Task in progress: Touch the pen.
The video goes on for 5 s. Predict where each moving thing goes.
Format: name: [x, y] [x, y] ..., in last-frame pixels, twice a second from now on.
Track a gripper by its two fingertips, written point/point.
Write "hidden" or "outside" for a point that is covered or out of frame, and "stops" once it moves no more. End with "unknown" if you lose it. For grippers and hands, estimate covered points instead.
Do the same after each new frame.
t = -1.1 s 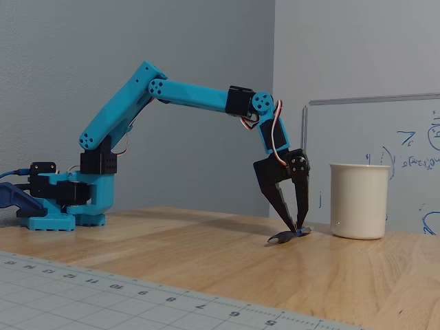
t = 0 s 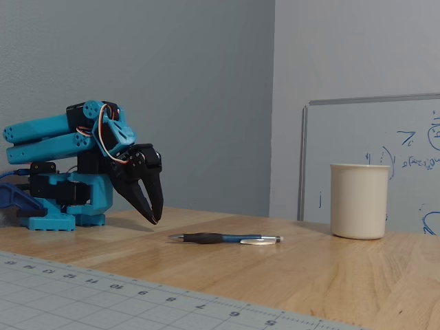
black robot gripper: [154, 224]/[157, 222] [154, 224]/[157, 222] [154, 224]/[157, 222] [154, 224]/[157, 222] [154, 221]/[157, 219] [168, 207]/[171, 204] [204, 183]/[208, 181] [218, 195]/[222, 193] [216, 226]/[220, 225] [213, 235]/[217, 235] [213, 240]/[217, 239]

